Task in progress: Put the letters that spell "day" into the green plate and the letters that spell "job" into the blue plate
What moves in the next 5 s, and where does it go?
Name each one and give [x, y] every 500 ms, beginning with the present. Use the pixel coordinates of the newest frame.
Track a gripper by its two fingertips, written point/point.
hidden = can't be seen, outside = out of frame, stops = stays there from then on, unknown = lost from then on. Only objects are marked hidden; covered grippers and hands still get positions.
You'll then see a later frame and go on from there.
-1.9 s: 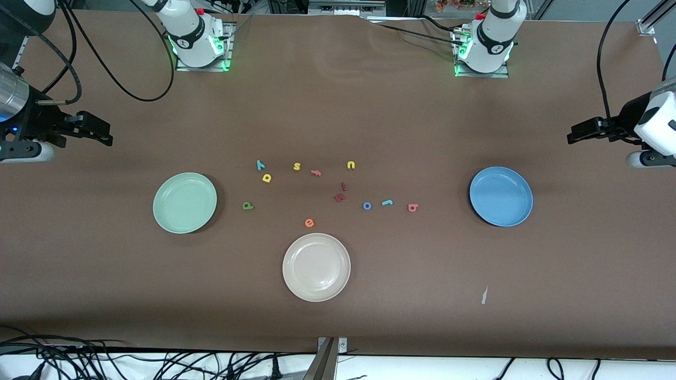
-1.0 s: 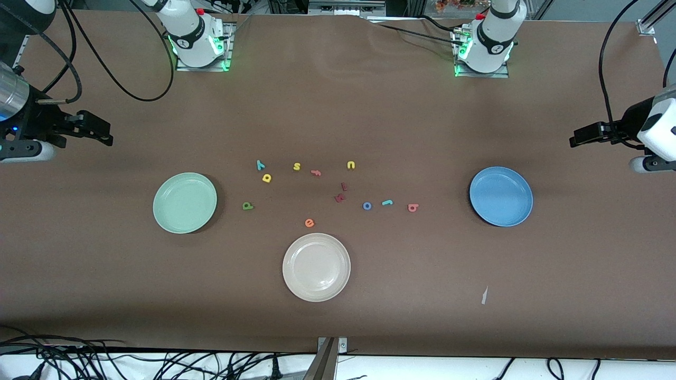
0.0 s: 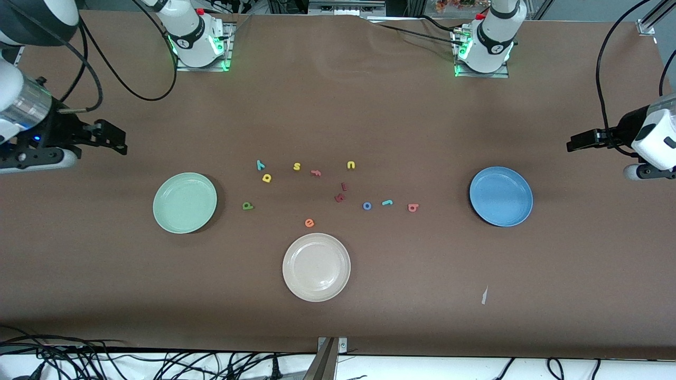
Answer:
robot's left gripper: [569, 147]/[606, 144] [569, 147]/[606, 144] [569, 147]/[606, 144] [569, 147]/[606, 144] [567, 148]/[604, 145] [565, 150]/[602, 147] [568, 150]/[604, 147] [568, 150]/[604, 147] [568, 150]/[604, 147] [567, 151]/[603, 147] [518, 165]/[552, 161]
robot's right gripper: [83, 155]/[124, 152] [87, 150]/[129, 146] [62, 133]/[106, 131] [53, 128]/[96, 127] [54, 127]/[98, 126] [55, 127]/[99, 125] [59, 127]/[102, 125] [60, 127]/[103, 125] [62, 128]/[105, 126] [63, 128]/[105, 126] [67, 132]/[109, 130]

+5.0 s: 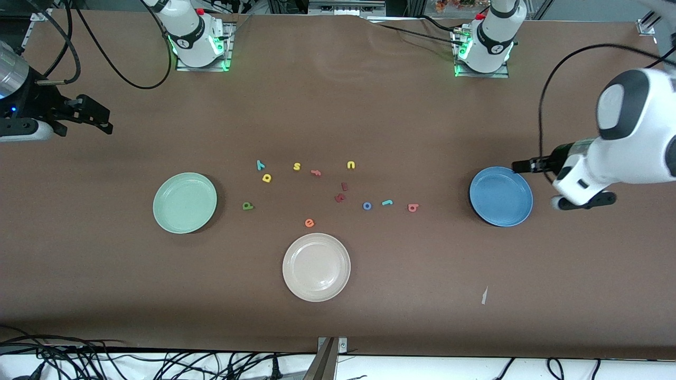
robot's left gripper: [515, 166]/[549, 162] [461, 194]/[490, 185] [428, 202]/[453, 188] [408, 215]/[429, 197] [408, 222]/[423, 200] [410, 224]/[419, 201] [408, 221]/[413, 205] [409, 218]/[411, 210] [432, 211]/[437, 205] [468, 193]/[477, 191] [480, 183]/[489, 183]
robot's right gripper: [68, 133]/[109, 131] [104, 155]/[143, 152] [165, 188]/[199, 187] [201, 210]/[231, 214] [215, 217]/[243, 222] [223, 219]/[252, 222] [229, 218]/[256, 221] [229, 211]/[255, 218] [228, 204]/[251, 215] [233, 200]/[255, 213] [235, 200]/[255, 212]

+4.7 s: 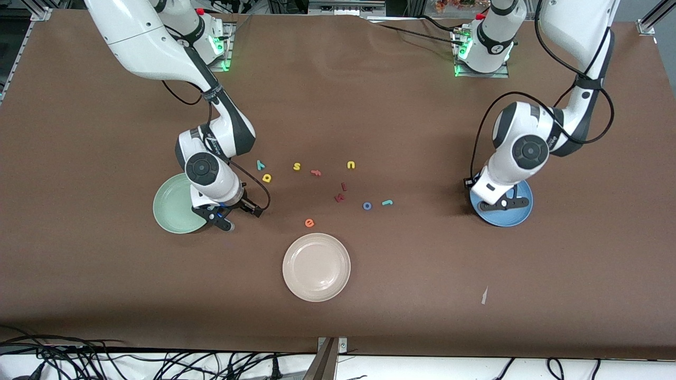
robot's left gripper: [475, 188]/[484, 187] [483, 182]/[493, 182] [472, 186]/[499, 182] [419, 204]/[436, 184] [404, 222]/[405, 195] [396, 216]/[392, 190] [392, 214]/[388, 190] [388, 218]/[383, 195] [386, 216]/[382, 198] [384, 210]/[383, 205] [385, 209]/[385, 204]
robot's right gripper: [234, 200]/[255, 213] [236, 201]/[255, 212] [242, 204]/[254, 212] [244, 206]/[253, 211] [236, 206]/[245, 211] [193, 204]/[205, 208] [180, 192]/[191, 196] [187, 188]/[210, 197] [229, 175]/[251, 188] [252, 171]/[273, 184] [258, 175]/[276, 186]

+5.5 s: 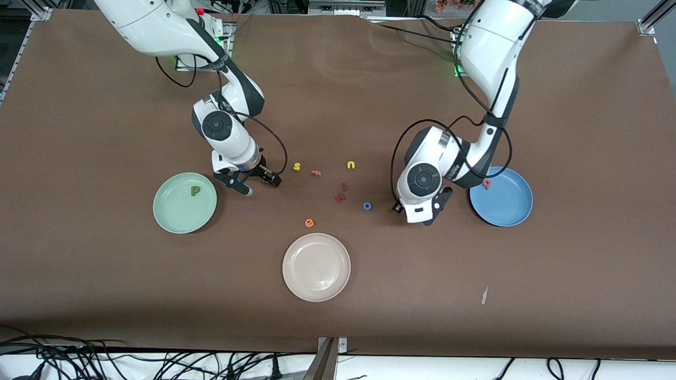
yellow letter a: hidden [266, 177] [266, 177] hidden hidden hidden hidden hidden hidden hidden [205, 194]
robot's left gripper: [403, 198]/[405, 194] [437, 185]/[442, 182] [489, 187]/[494, 185] [494, 188]/[508, 186] [455, 204]/[482, 192] [398, 212]/[420, 195] [361, 210]/[380, 192] [362, 210]/[379, 194] [365, 207]/[374, 199] [367, 206]/[372, 201] [401, 203]/[408, 199]
robot's right gripper: [258, 175]/[276, 185] [263, 175]/[277, 183] [259, 178]/[274, 185] [260, 179]/[273, 186] [262, 180]/[273, 185] [265, 180]/[273, 184] [247, 188]/[255, 192] [199, 202]/[208, 204] [195, 195]/[206, 198] [203, 181]/[227, 192] [234, 167]/[255, 179]

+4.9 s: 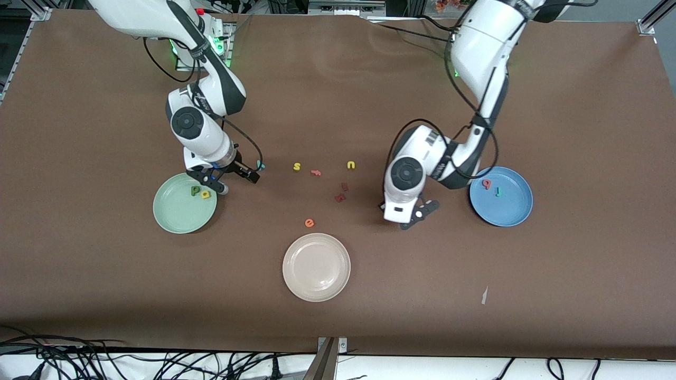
teal letter y: [260, 165] [260, 165] hidden hidden hidden [260, 169] [260, 170] [259, 171] [259, 172] [229, 186] [200, 200]
robot's left gripper: [396, 203]/[403, 199] [461, 192]/[469, 189] [491, 183]/[499, 181] [488, 190]/[504, 186] [524, 182]/[555, 171] [551, 172]/[587, 163] [566, 175]/[602, 167] [577, 163]/[617, 161] [581, 144]/[623, 146] [576, 147]/[618, 147] [582, 147]/[623, 147]
robot's right gripper: [233, 168]/[254, 180] [241, 161]/[260, 174] [252, 157]/[270, 170] [255, 158]/[271, 171] [254, 160]/[269, 172] [257, 163]/[268, 171] [259, 165]/[267, 171] [262, 167]/[266, 170] [262, 168]/[265, 170] [247, 180]/[250, 182] [203, 195]/[207, 197]

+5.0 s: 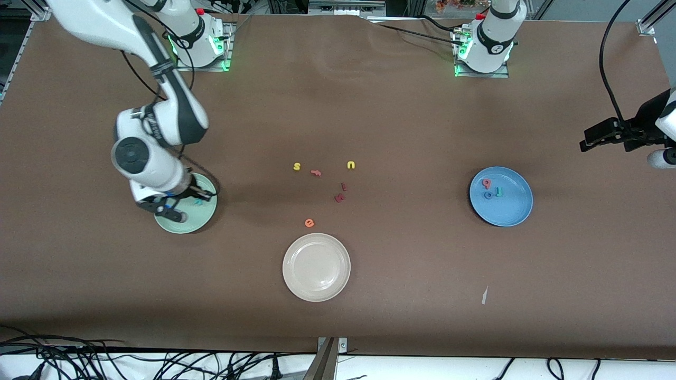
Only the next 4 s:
teal letter y: [199, 201] [184, 208] stops
robot's right gripper: [200, 196]/[204, 197] [169, 197]/[187, 204] [134, 198]/[164, 210] [106, 201]/[142, 209] [93, 196]/[132, 200] [73, 160]/[116, 160] [73, 121]/[116, 122] [80, 126]/[120, 124] [82, 125]/[123, 123]

